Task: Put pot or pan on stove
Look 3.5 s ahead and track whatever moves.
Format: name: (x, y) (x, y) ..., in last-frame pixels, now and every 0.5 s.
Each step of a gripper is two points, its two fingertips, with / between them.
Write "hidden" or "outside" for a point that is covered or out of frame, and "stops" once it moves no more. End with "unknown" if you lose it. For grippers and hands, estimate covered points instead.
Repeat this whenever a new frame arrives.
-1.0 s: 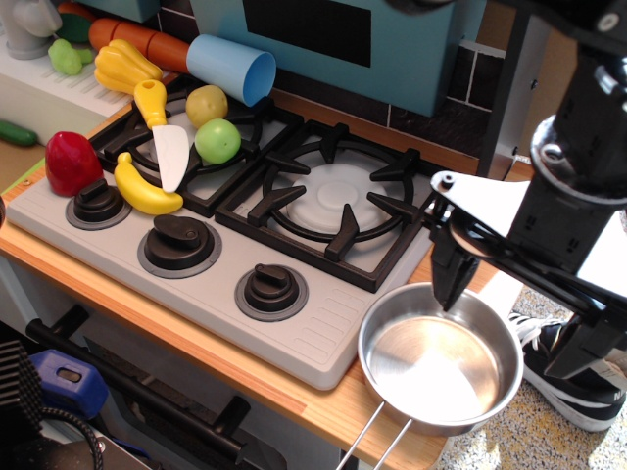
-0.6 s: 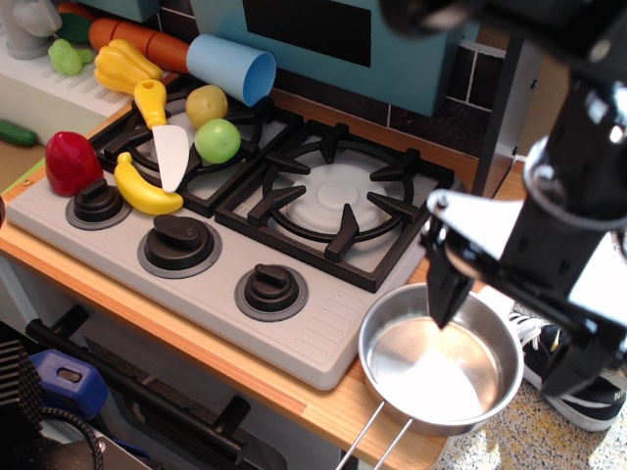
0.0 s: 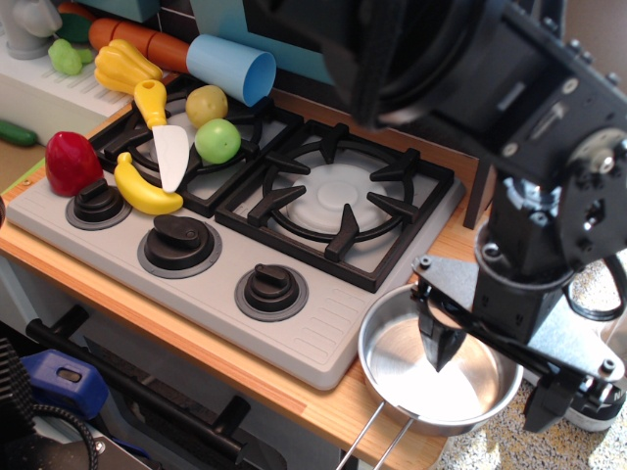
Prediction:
steel pot with wire handle: (437, 362) (437, 362) (435, 359) (413, 348) (392, 337) (364, 250) (336, 196) (350, 163)
black robot gripper: (438, 371)/(531, 431) (432, 396)/(513, 455) (429, 411)/(484, 452) (434, 394)/(470, 422) (438, 377)/(457, 391) (402, 284)/(417, 301) (358, 223)/(368, 241) (360, 187)/(368, 204)

